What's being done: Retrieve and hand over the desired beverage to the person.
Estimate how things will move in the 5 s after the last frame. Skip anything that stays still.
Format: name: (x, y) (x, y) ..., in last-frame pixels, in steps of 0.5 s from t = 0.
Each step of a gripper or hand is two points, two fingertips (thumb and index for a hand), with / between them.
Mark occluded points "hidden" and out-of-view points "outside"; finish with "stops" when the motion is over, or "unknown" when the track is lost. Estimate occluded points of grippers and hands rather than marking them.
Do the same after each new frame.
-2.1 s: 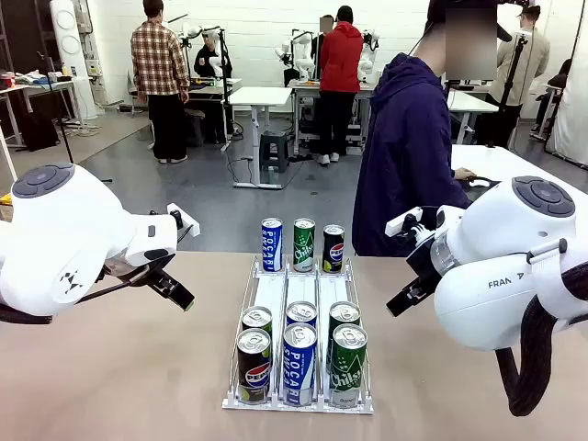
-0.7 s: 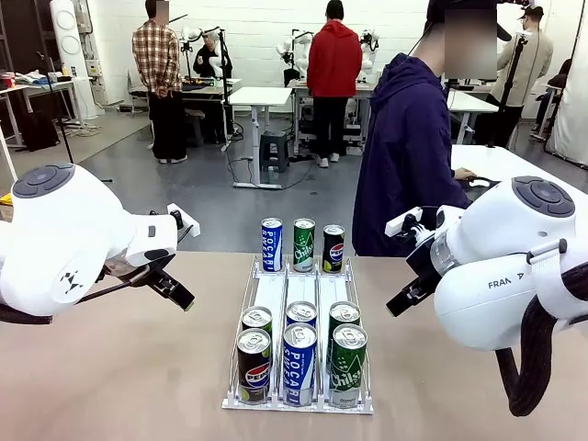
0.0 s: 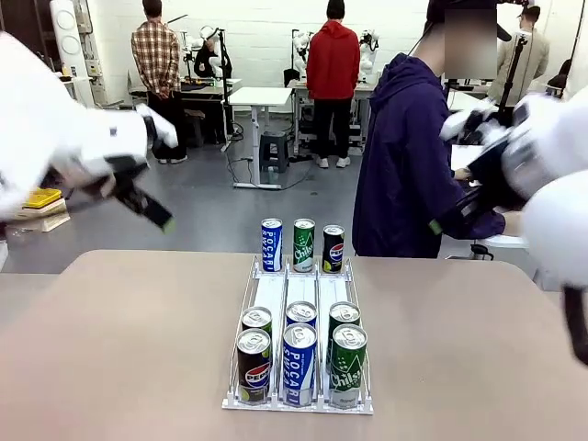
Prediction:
black serving tray: (508, 201) (508, 201) (503, 195) (494, 189) (469, 187) (446, 187) (396, 182) (345, 177) (319, 177) (311, 180) (302, 183)
hand on the left: (531, 218)/(528, 226) (534, 219)/(529, 226) (528, 211)/(523, 220) (512, 202)/(508, 212) (459, 190)/(460, 200) (418, 185)/(414, 195) (357, 175)/(355, 184) (295, 164)/(296, 173) (263, 161)/(264, 170) (250, 162)/(250, 172) (238, 164)/(237, 174)
hand on the right: (467, 176)/(475, 175) (467, 176)/(475, 175) (465, 171)/(474, 168) (464, 166)/(473, 162) (464, 166)/(472, 161) (462, 169)/(470, 165) (428, 166)/(434, 170) (395, 164)/(398, 175) (379, 164)/(381, 178) (376, 165)/(376, 179) (372, 166)/(372, 181)
robot's left gripper: (169, 228)/(137, 204) (157, 183)/(122, 159) (115, 162)/(108, 156) outside/(13, 143) stops
robot's right gripper: (478, 204)/(438, 226) (522, 161)/(476, 186) (575, 172)/(548, 174) outside outside outside stops

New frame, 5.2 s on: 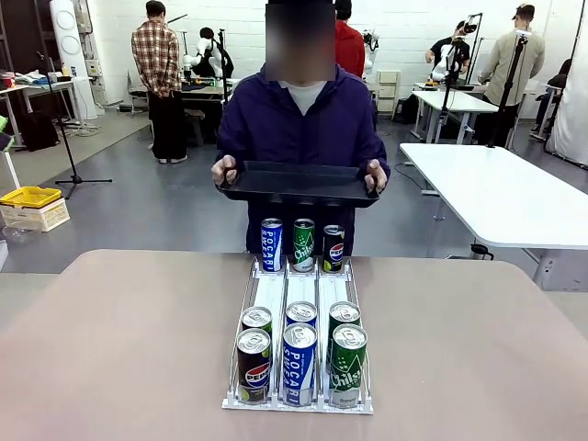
black Pepsi can: (334, 249) (334, 249) (334, 249) (334, 249) (334, 249) (334, 249) (335, 226) (341, 181) (345, 154) (342, 179) (335, 225)
hand on the left: (232, 164)/(231, 175) (225, 165)/(225, 177) (230, 166)/(227, 177) (240, 168)/(235, 176) (244, 171)/(238, 178) stops
hand on the right: (371, 166)/(370, 182) (363, 168)/(363, 183) (364, 168)/(364, 182) (363, 175)/(368, 189) (347, 193)/(365, 207) (329, 218)/(352, 232) (323, 208)/(347, 220) (328, 161)/(354, 172) (332, 133)/(359, 144) (329, 159)/(355, 170) (324, 208)/(347, 219)

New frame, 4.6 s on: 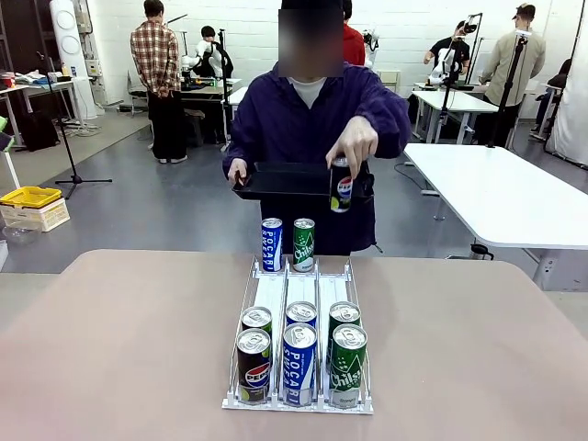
black Pepsi can: (342, 185) (334, 235) (334, 244) (334, 249) stops
hand on the right: (328, 165)/(354, 176) (322, 219)/(345, 230) (345, 195)/(365, 216) (363, 178)/(375, 204) (370, 174)/(373, 196) (373, 174)/(373, 193) (375, 174)/(372, 190) (377, 173)/(372, 189) (379, 171)/(373, 187) stops
robot's left gripper: (1, 131)/(10, 147) (1, 131)/(10, 147) (1, 131)/(10, 147) (1, 131)/(10, 147) (145, 208)/(148, 200) (228, 272)/(188, 254) (255, 273)/(205, 264) (252, 276)/(201, 266) (257, 328)/(201, 323) (260, 329)/(203, 330) (264, 336)/(209, 337)

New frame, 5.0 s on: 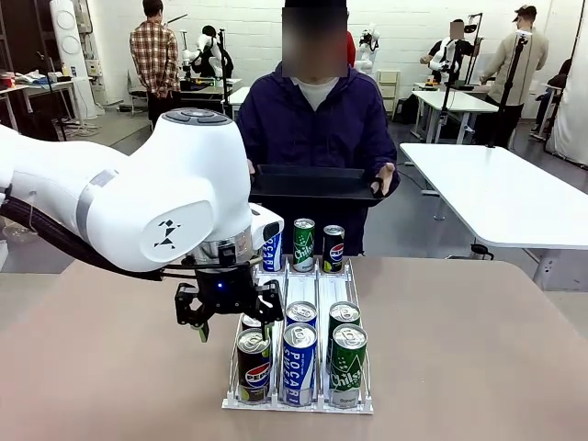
black serving tray: (311, 186) (311, 186) (311, 186) (312, 186) (313, 185) (313, 185) (314, 185) (313, 186) (312, 183) (309, 191) (304, 205)
black Pepsi can: (254, 366) (254, 366) (254, 366) (254, 366) (254, 366) (253, 365) (251, 365) (253, 348) (247, 259) (244, 214) (245, 206)
black Pepsi can: (257, 341) (257, 341) (257, 341) (257, 341) (257, 341) (257, 341) (257, 341) (257, 344) (254, 359) (253, 366) (253, 366)
hand on the left: (254, 172)/(249, 181) (254, 172)/(250, 181) (254, 172)/(250, 181) (255, 171)/(251, 180) (256, 170)/(251, 180) (257, 170)/(252, 179) (257, 170)/(252, 179) (255, 171)/(251, 180) (249, 168)/(244, 177) (239, 172)/(235, 185) (227, 181)/(225, 201)
hand on the right: (382, 171)/(376, 187) (382, 171)/(376, 187) (382, 171)/(376, 187) (383, 170)/(376, 187) (384, 169)/(377, 186) (384, 169)/(377, 186) (385, 169)/(377, 186) (384, 168)/(377, 187) (381, 165)/(377, 184) (381, 170)/(379, 192) (383, 180)/(381, 206)
robot's left gripper: (264, 336)/(209, 337) (269, 331)/(216, 332) (276, 332)/(224, 332) (277, 334)/(226, 334) (276, 344)/(224, 343) (252, 350)/(249, 350) (252, 350)/(251, 350) (271, 329)/(237, 328) (269, 241)/(232, 238) (260, 182)/(226, 178) (266, 178)/(234, 174)

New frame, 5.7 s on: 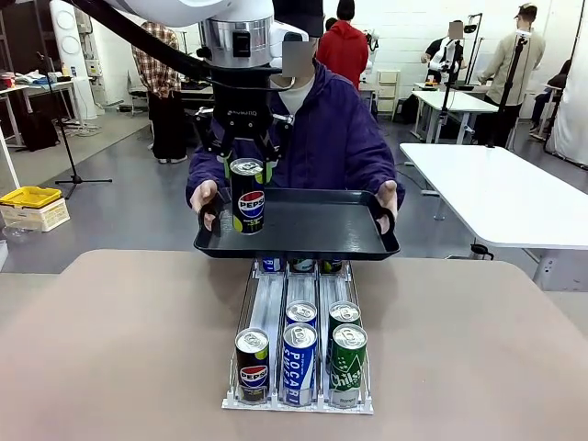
black serving tray: (297, 225) (297, 225) (298, 225) (299, 225) (300, 223) (300, 220) (300, 219) (300, 220) (300, 216) (300, 209) (305, 176)
black Pepsi can: (247, 197) (244, 196) (241, 194) (236, 188) (240, 182) (250, 192) (252, 196) (252, 199) (253, 195) (254, 187) (262, 157)
hand on the left: (210, 193)/(210, 224) (212, 192)/(211, 223) (214, 191)/(213, 221) (215, 190)/(214, 219) (215, 190)/(214, 217) (214, 189)/(215, 214) (215, 188)/(215, 214) (217, 191)/(216, 215) (219, 188)/(217, 211) (220, 180)/(218, 202) (230, 153)/(229, 173)
hand on the right: (386, 194)/(384, 227) (389, 194)/(386, 227) (392, 194)/(388, 227) (394, 195)/(390, 227) (395, 192)/(390, 225) (394, 188)/(390, 222) (394, 187)/(389, 221) (394, 189)/(389, 223) (394, 187)/(389, 219) (395, 182)/(389, 212) (383, 161)/(390, 186)
robot's left gripper: (266, 180)/(234, 176) (266, 180)/(234, 176) (266, 181)/(233, 177) (251, 172)/(222, 168) (255, 164)/(228, 163) (265, 179)/(240, 177) (267, 183)/(243, 180) (269, 183)/(238, 180) (273, 180)/(233, 174) (264, 170)/(222, 162) (206, 208)/(160, 198)

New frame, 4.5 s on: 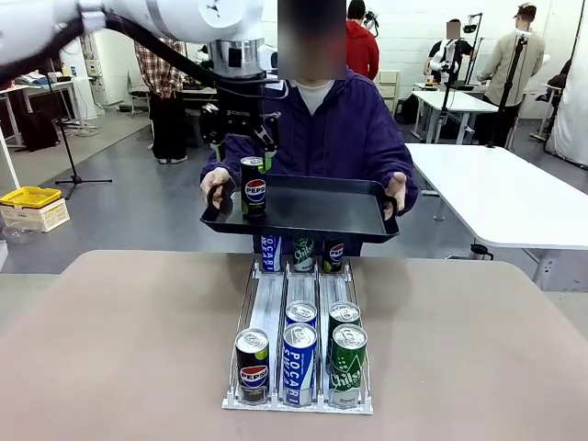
black serving tray: (300, 209) (305, 176) (310, 175) (306, 192) stops
black Pepsi can: (254, 187) (262, 157) (271, 158) (270, 179) stops
green Chilsung cider can: (303, 245) (303, 245) (303, 245) (303, 245) (303, 245) (303, 245) (303, 245) (303, 245) (304, 234) (307, 206) (312, 170)
hand on the left: (220, 180)/(218, 202) (230, 153)/(229, 173) (245, 154)/(242, 172) (243, 179)/(237, 191) (244, 178)/(239, 190) (244, 181)/(237, 191) stops
hand on the right: (395, 182)/(389, 212) (383, 161)/(390, 186) (377, 164)/(386, 186) (368, 184)/(378, 201) (367, 185)/(377, 201) (363, 175)/(371, 188) (342, 171)/(351, 180) (303, 207)/(317, 221) (297, 209)/(313, 226) (300, 179)/(318, 196) (305, 140)/(323, 157)
robot's left gripper: (264, 170)/(222, 162) (206, 208)/(160, 198) (189, 234)/(144, 222) (192, 233)/(146, 221) (192, 233)/(146, 221) (142, 194)/(109, 185) outside (19, 162)/(16, 168) stops

